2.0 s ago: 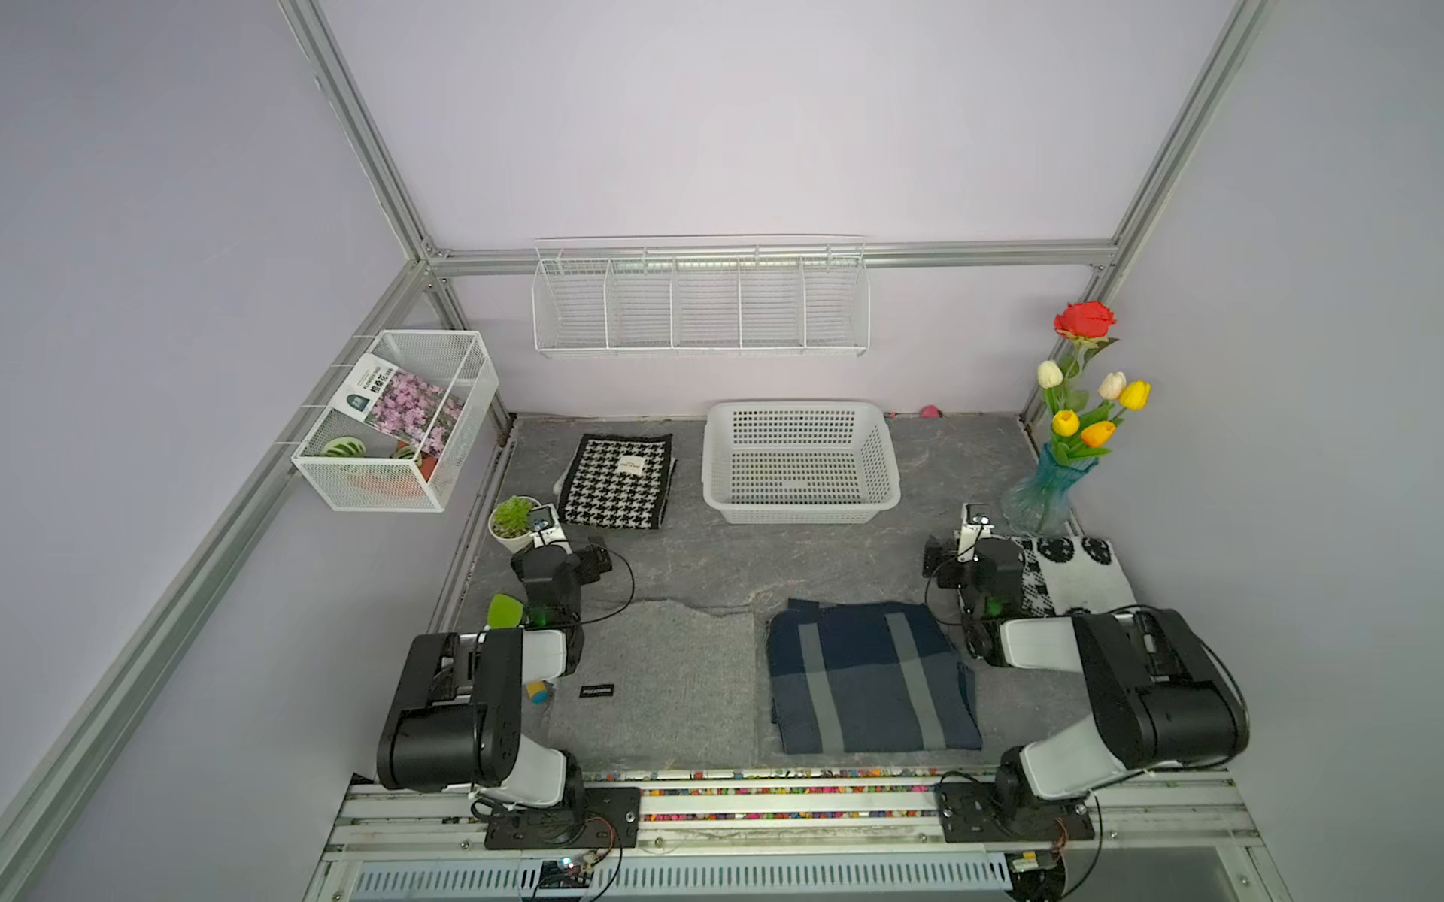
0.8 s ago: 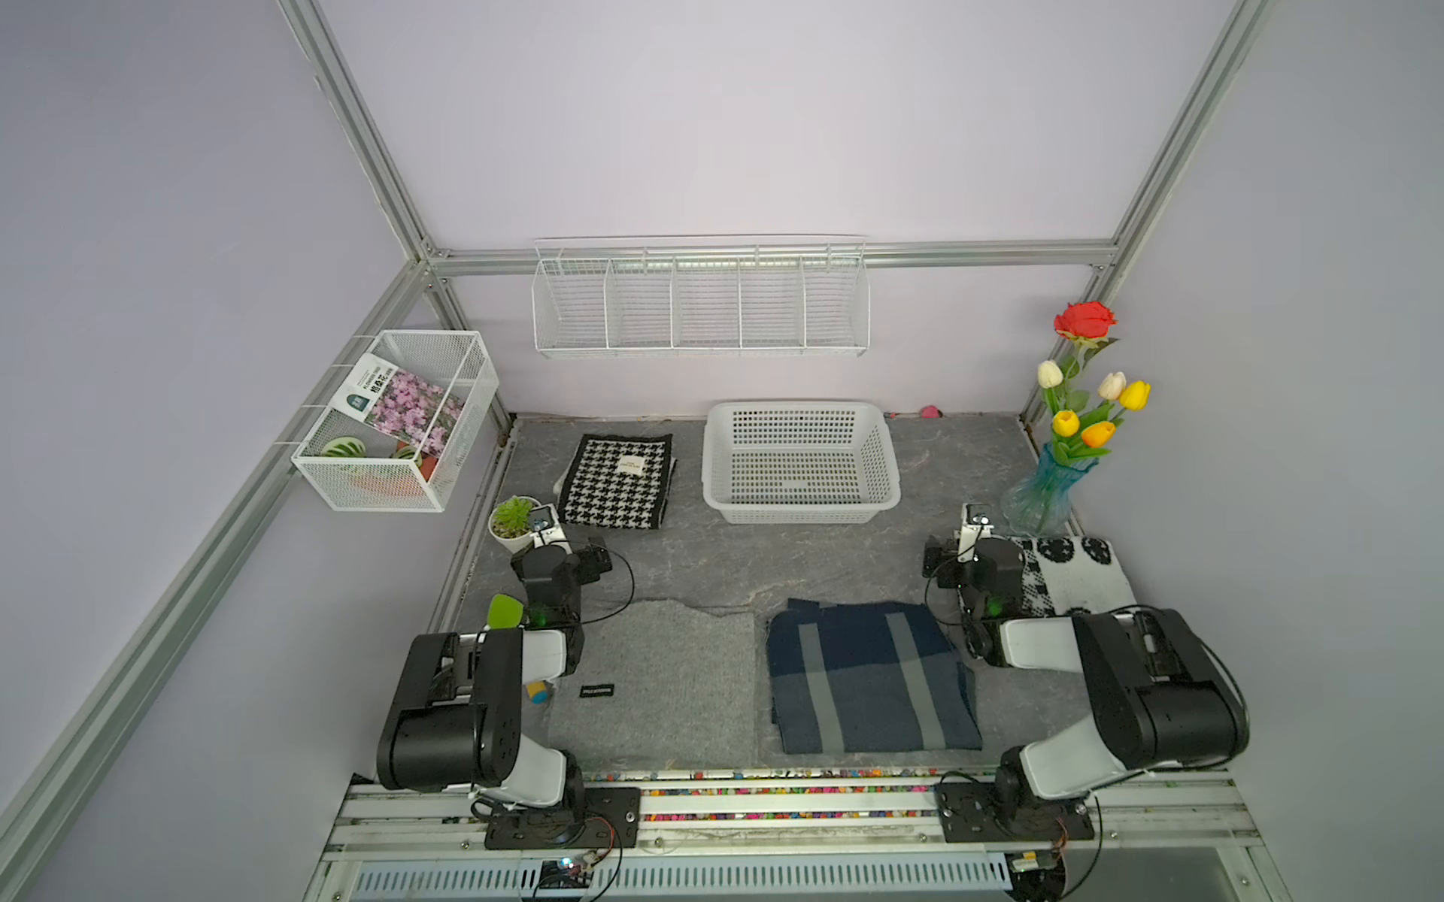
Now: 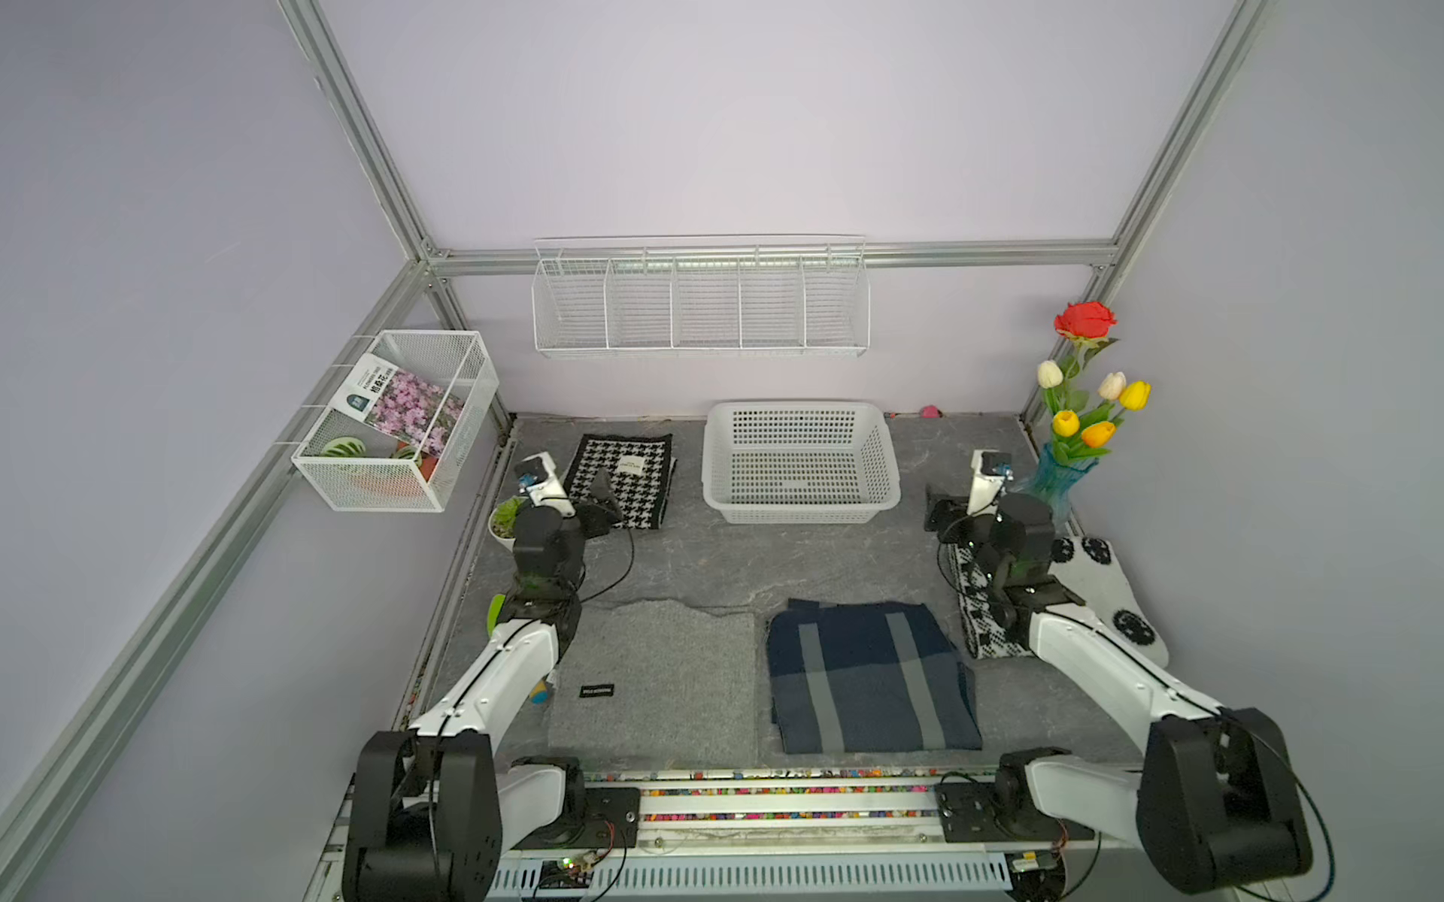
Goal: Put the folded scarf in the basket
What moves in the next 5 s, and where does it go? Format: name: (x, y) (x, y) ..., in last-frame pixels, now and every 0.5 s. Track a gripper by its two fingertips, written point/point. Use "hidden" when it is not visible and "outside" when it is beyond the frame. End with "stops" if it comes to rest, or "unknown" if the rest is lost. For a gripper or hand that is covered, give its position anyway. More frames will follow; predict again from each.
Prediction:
white plastic basket: (799, 462) (799, 462) (799, 462) (799, 462) (812, 478) (817, 498) stops
left gripper: (616, 503)/(616, 521) (711, 467)/(708, 492) (720, 476)/(708, 487) (720, 485)/(713, 492) (724, 512)/(718, 519) (733, 528)/(726, 537) (751, 581)/(746, 600) (769, 633)/(767, 660) (801, 653)/(795, 678) stops
right gripper: (927, 498)/(927, 523) (857, 471)/(862, 496) (864, 483)/(875, 501) (873, 498)/(880, 507) (887, 532)/(894, 541) (891, 534)/(898, 548) (894, 561)/(902, 583) (896, 586)/(905, 615) stops

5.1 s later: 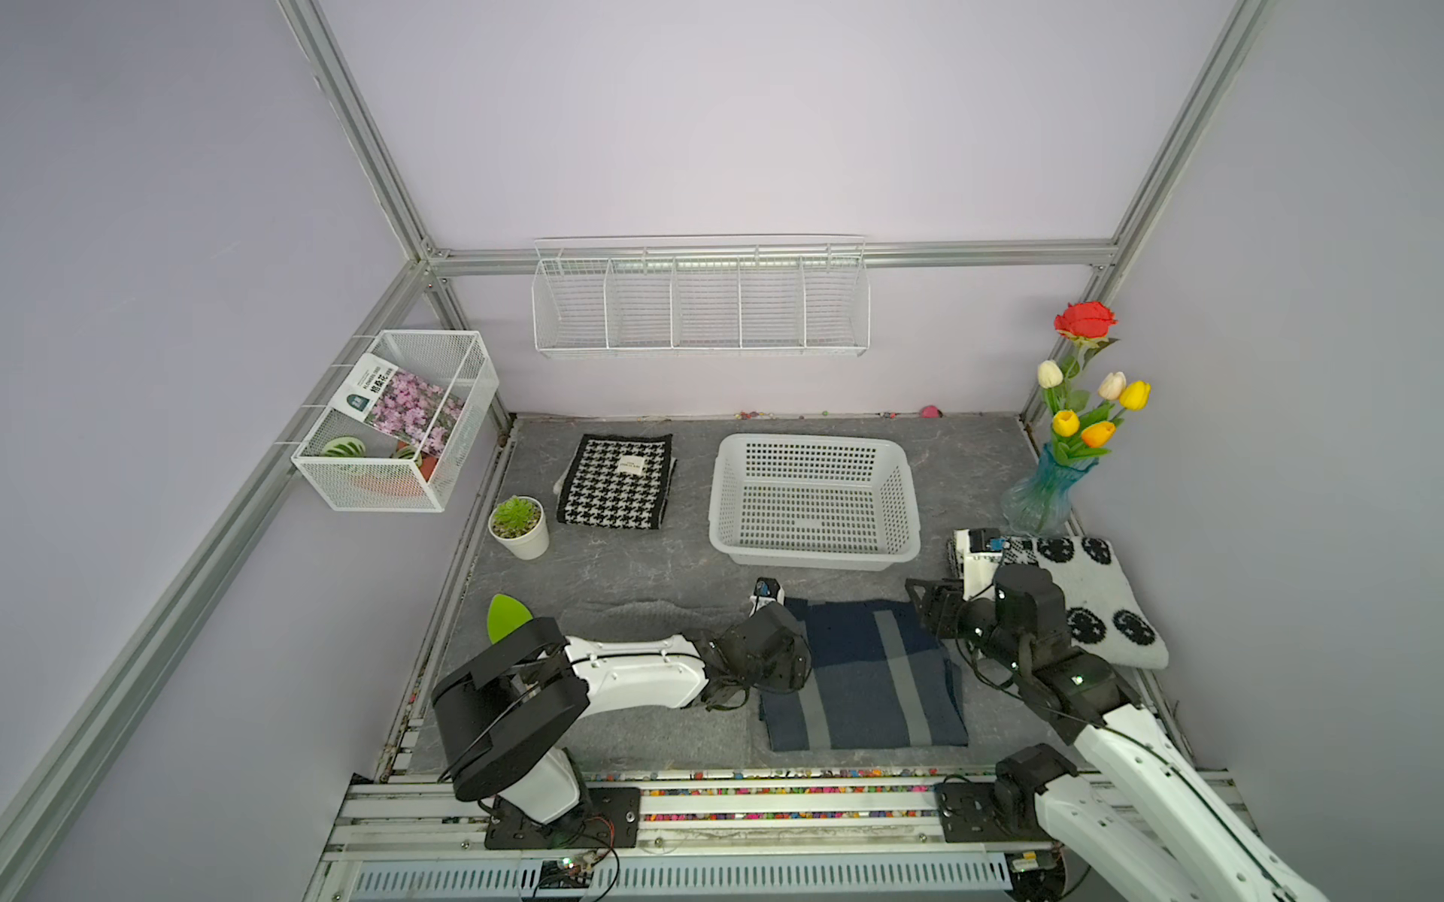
right gripper: (905, 584)/(916, 613) (907, 584)/(916, 613) (896, 589)/(909, 622) (895, 592)/(908, 626) (896, 593)/(909, 627) (898, 596)/(909, 629) (899, 610)/(909, 641) (900, 625)/(909, 653) (905, 637)/(914, 664) stops

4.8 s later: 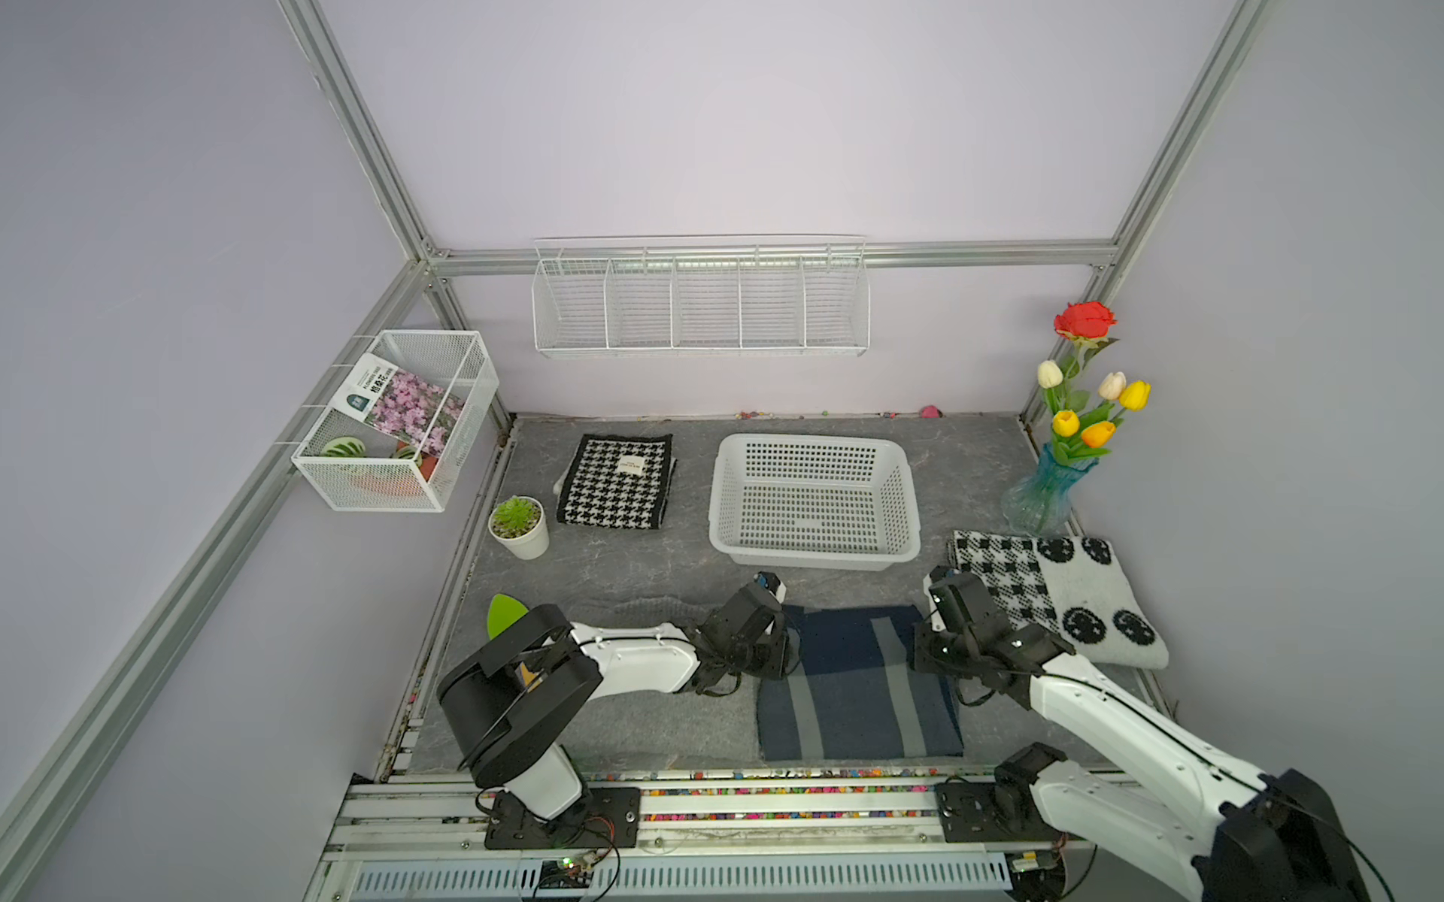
navy striped folded scarf: (857, 683) (855, 686) (853, 686) (844, 688) (844, 688) (841, 689) (836, 691) (833, 692) (835, 681) (834, 667) (828, 649)
left gripper: (799, 647)/(794, 658) (797, 649)/(792, 661) (792, 653)/(787, 664) (781, 661)/(776, 672) (779, 661)/(774, 672) (777, 662)/(772, 673) (775, 663)/(771, 674) (774, 663)/(769, 674) (775, 657)/(771, 669) (776, 647)/(772, 658) (776, 629)/(772, 640)
right gripper: (911, 638)/(918, 663) (911, 629)/(918, 654) (902, 631)/(909, 656) (887, 631)/(896, 654) (883, 631)/(892, 654) (891, 641)/(900, 665) (889, 656)/(897, 674) (880, 663)/(887, 674) (884, 656)/(891, 667) (884, 646)/(891, 657) (878, 631)/(884, 643)

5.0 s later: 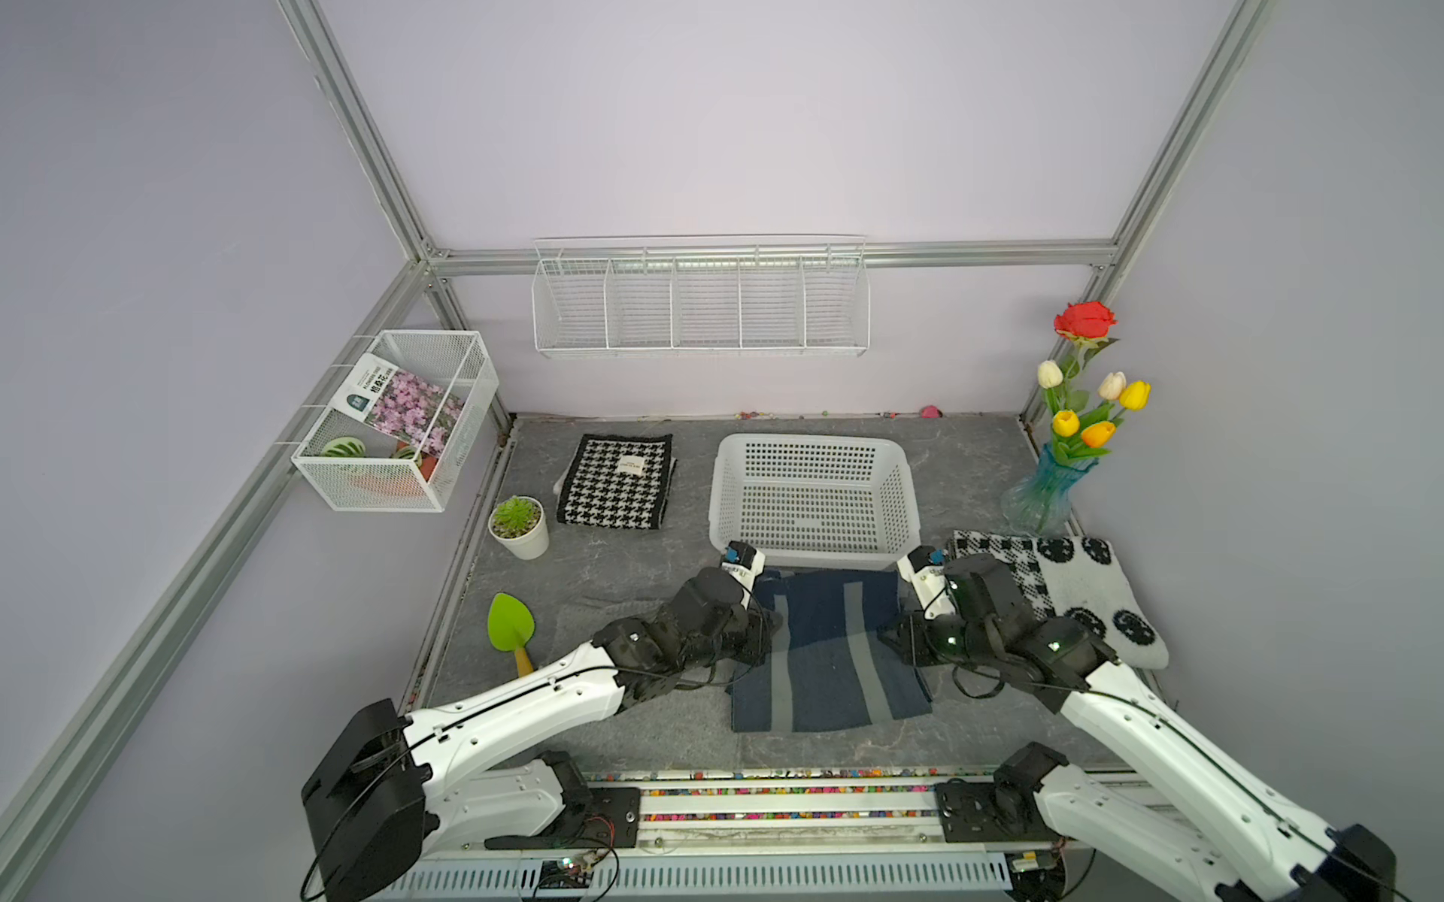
navy striped folded scarf: (828, 649) (822, 569) (811, 498) (808, 502) stops
left gripper: (776, 629)/(772, 640) (787, 548)/(783, 560) (790, 468)/(785, 479) (777, 479)/(773, 490) (769, 484)/(764, 495) (767, 483)/(761, 500) (769, 470)/(762, 491) (776, 473)/(769, 493) (784, 467)/(777, 491) (775, 489)/(769, 516) (746, 538)/(739, 565)
right gripper: (878, 631)/(884, 643) (866, 560)/(873, 571) (858, 490)/(865, 501) (851, 495)/(858, 507) (847, 500)/(854, 511) (846, 497)/(855, 514) (851, 487)/(858, 509) (834, 487)/(843, 509) (852, 496)/(861, 520) (842, 544)/(857, 570) (787, 612)/(810, 637)

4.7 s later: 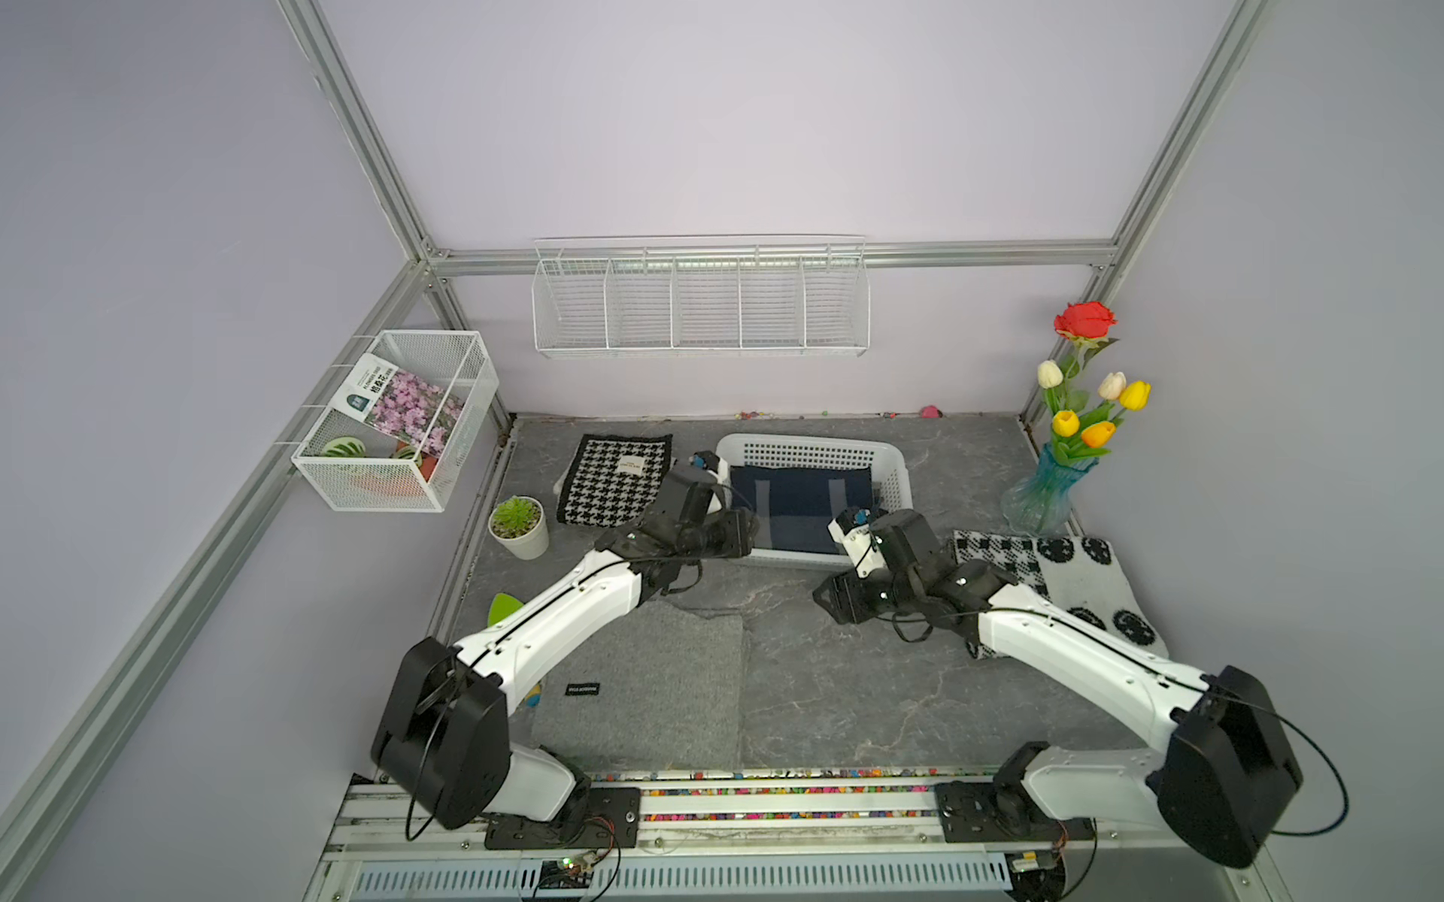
grey folded scarf: (641, 683) (641, 683) (641, 683) (670, 680) (736, 667) (763, 661) (763, 661) (761, 661) (768, 657) stops
left gripper: (758, 521)/(751, 548) (737, 549)/(731, 576) (716, 577)/(712, 604) (714, 583)/(709, 610) (718, 590)/(713, 618) (708, 598)/(704, 629) (703, 607)/(697, 637) (707, 611)/(700, 640) (715, 610)/(708, 636) (721, 612)/(715, 632) (724, 619)/(719, 630)
right gripper: (812, 593)/(835, 620) (770, 624)/(794, 649) (729, 655)/(753, 678) (753, 657)/(766, 668) (820, 645)/(829, 654) (838, 641)/(855, 663) (824, 644)/(848, 671) (823, 646)/(844, 665) (833, 644)/(845, 655) stops

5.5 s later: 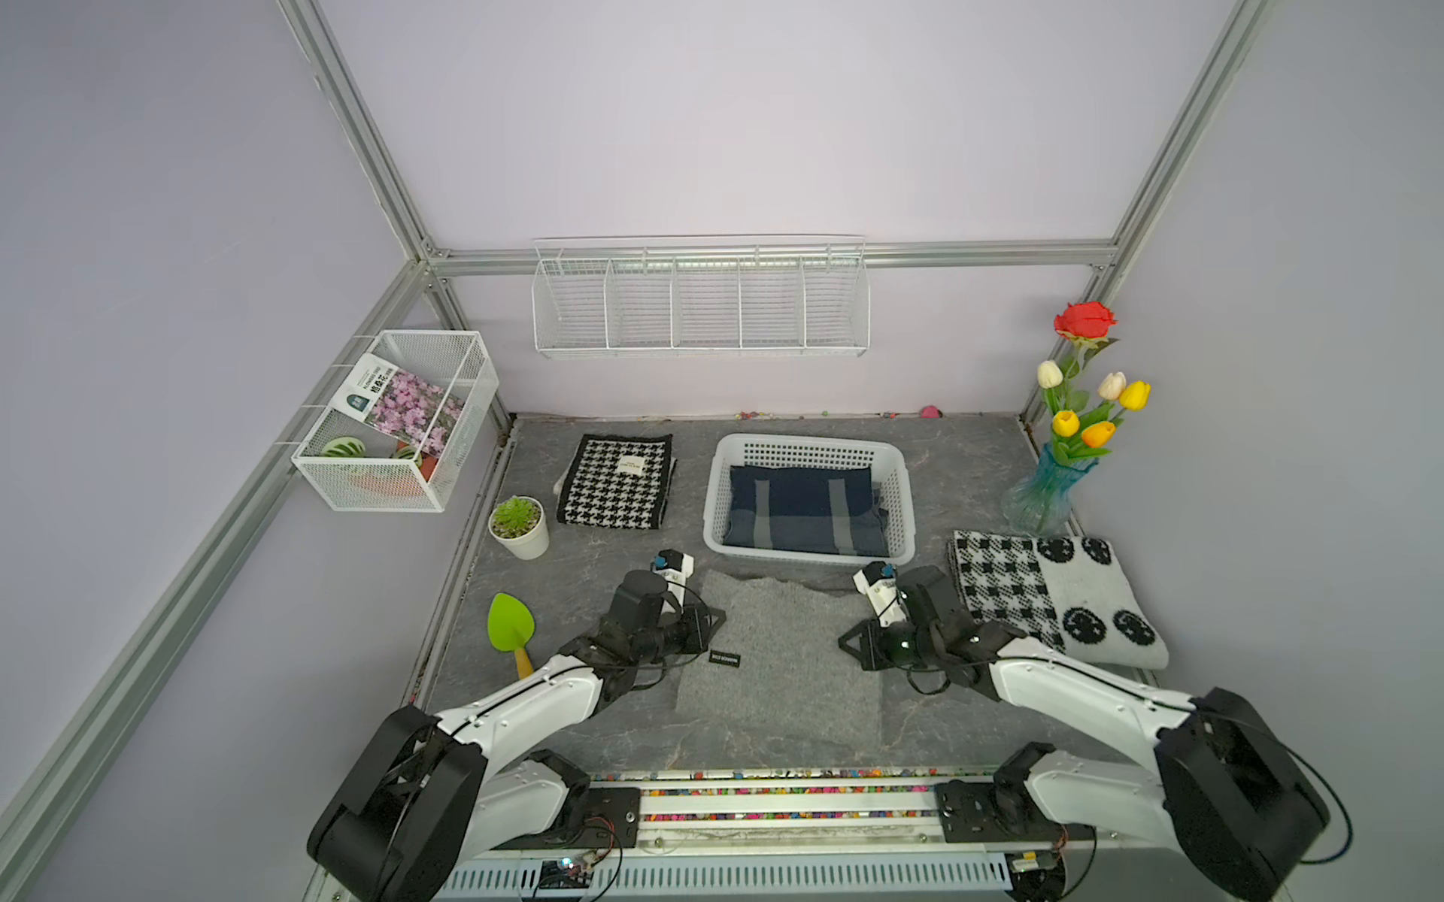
grey folded scarf: (781, 654) (794, 636) (808, 534) (809, 506) stops
left gripper: (726, 616)/(722, 625) (740, 598)/(736, 607) (754, 489)/(749, 498) (757, 471)/(752, 480) (765, 478)/(760, 487) (764, 483)/(759, 494) (762, 477)/(755, 495) (759, 468)/(752, 489) (764, 451)/(759, 473) (771, 466)/(764, 487) (767, 465)/(760, 487)
right gripper: (837, 640)/(846, 649) (844, 618)/(851, 627) (860, 521)/(866, 530) (860, 490)/(866, 499) (855, 492)/(862, 501) (847, 498)/(854, 510) (845, 490)/(854, 511) (851, 479)/(860, 503) (841, 468)/(850, 493) (836, 479)/(845, 502) (842, 485)/(851, 510)

